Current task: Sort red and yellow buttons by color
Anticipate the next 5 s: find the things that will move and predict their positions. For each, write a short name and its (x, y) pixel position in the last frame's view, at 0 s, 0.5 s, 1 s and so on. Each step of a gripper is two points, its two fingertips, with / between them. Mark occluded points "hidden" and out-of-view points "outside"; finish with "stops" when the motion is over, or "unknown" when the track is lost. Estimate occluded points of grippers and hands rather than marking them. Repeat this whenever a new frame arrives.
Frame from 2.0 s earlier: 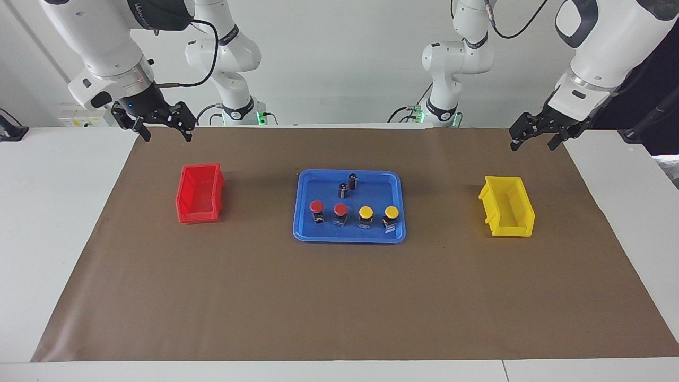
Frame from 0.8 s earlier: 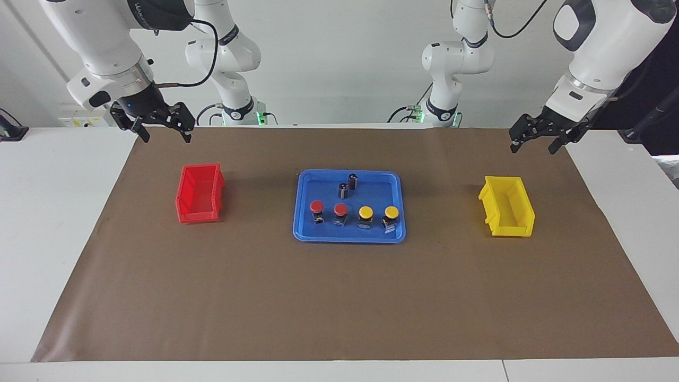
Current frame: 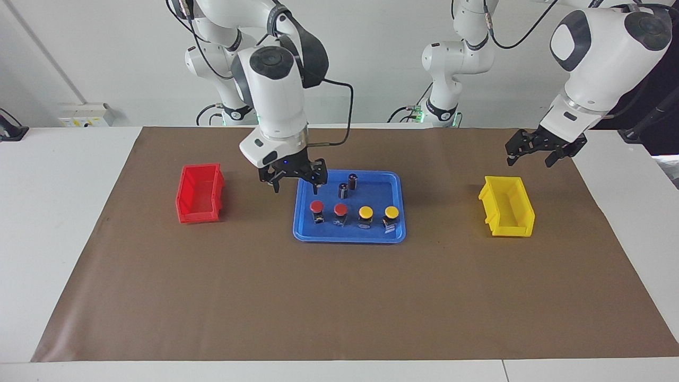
red push button: (317, 211) (317, 211) (317, 211) (317, 211) (316, 212) (255, 186) (199, 168) (188, 173) (197, 180) stops
yellow push button: (390, 219) (390, 219) (390, 219) (390, 219) (390, 219) (390, 219) (417, 206) (479, 191) (516, 194) stops
robot's left gripper: (512, 163)/(548, 163) (461, 169)/(496, 169) (407, 203)/(439, 200) (384, 211)/(414, 208) (379, 215)/(405, 212) (385, 215)/(398, 213) (395, 198)/(408, 195) (494, 187)/(508, 186) (519, 191)/(534, 191) (517, 187)/(530, 188) (510, 190)/(523, 192)
robot's right gripper: (279, 191)/(314, 192) (287, 204)/(317, 206) (300, 209)/(329, 210) (304, 210)/(328, 211) (310, 211)/(322, 211) (259, 192)/(273, 191) (179, 161)/(193, 160) (180, 175)/(193, 174) (192, 180)/(205, 179) stops

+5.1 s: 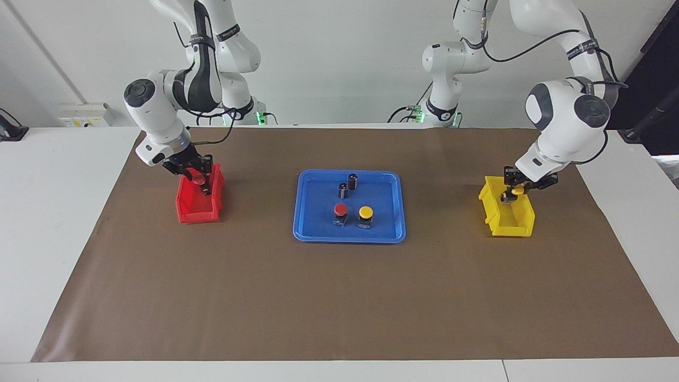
red push button: (341, 214) (341, 214) (341, 214) (341, 214) (341, 214) (341, 214) (341, 215) (331, 218) (260, 190) (209, 181) (192, 191)
robot's left gripper: (507, 192)/(520, 193) (500, 194)/(513, 195) (500, 193)/(517, 196) (511, 184)/(528, 187) (481, 186)/(508, 187) (449, 186)/(480, 185) (417, 192)/(448, 189) (409, 201)/(440, 198) (379, 206)/(409, 204) (354, 209)/(383, 206) (354, 216)/(380, 213)
robot's right gripper: (191, 180)/(208, 179) (187, 176)/(205, 174) (250, 186)/(274, 187) (324, 214)/(349, 214) (332, 216)/(354, 216) (330, 216)/(350, 216) (334, 213)/(352, 213) (326, 217)/(339, 217) (250, 179)/(265, 179) (182, 178)/(196, 175) (186, 191)/(199, 188)

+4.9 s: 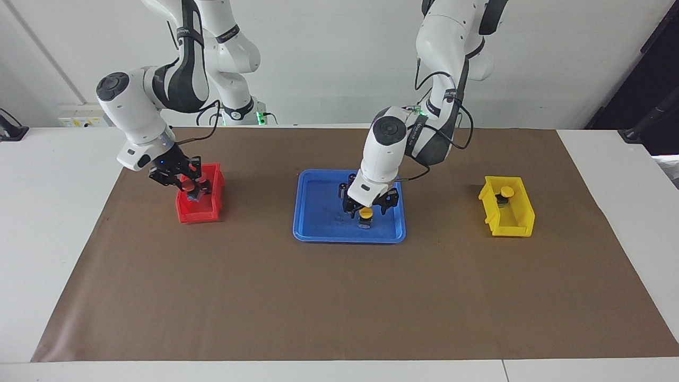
yellow push button: (365, 216) (365, 217) (391, 212) (461, 199) (517, 205) (515, 211) (513, 214) stops
robot's left gripper: (353, 216)/(381, 213) (357, 215)/(370, 214) (374, 208)/(387, 205) (460, 197)/(474, 196) (521, 198)/(534, 198) (515, 207)/(528, 207) (508, 212)/(520, 211) (506, 214)/(518, 214) (505, 214)/(522, 213) (510, 208)/(527, 208) (524, 187)/(547, 188)
robot's right gripper: (184, 190)/(197, 187) (192, 196)/(205, 193) (194, 198)/(207, 194) (190, 198)/(210, 192) (182, 193)/(204, 187) (150, 150)/(187, 144) (125, 142)/(165, 140) (123, 149)/(161, 148) (120, 142)/(159, 142) stops

